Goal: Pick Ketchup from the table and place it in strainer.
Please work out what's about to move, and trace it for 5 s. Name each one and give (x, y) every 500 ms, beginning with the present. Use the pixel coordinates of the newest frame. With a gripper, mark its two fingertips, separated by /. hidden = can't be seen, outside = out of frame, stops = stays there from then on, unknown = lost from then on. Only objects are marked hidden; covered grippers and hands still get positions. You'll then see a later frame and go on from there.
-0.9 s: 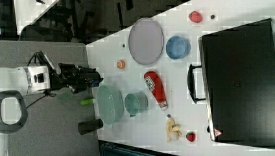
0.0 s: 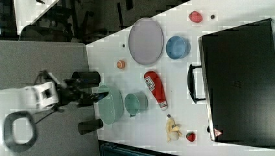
red ketchup bottle: (156, 89) (156, 89) (156, 89) (156, 89) (154, 90) (151, 90) (132, 91) (110, 91) (106, 96) (101, 102) (102, 104)
black robot gripper: (109, 93)/(106, 94) (128, 89)/(124, 89) (147, 85)/(143, 84) (157, 87)/(151, 86) (159, 89)/(151, 88) (155, 90)/(148, 89) (136, 90)/(129, 90) (114, 90)/(107, 90) (109, 97)/(103, 96) (105, 104)/(99, 103) (104, 103)/(98, 103)

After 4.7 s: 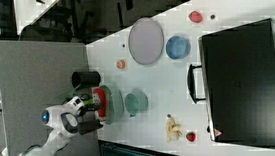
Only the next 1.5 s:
red ketchup bottle: (100, 104) (103, 104) (107, 104) (110, 104)
black robot gripper: (104, 106)/(97, 106) (105, 100)/(99, 100) (106, 94)/(100, 94) (107, 89)/(102, 89)

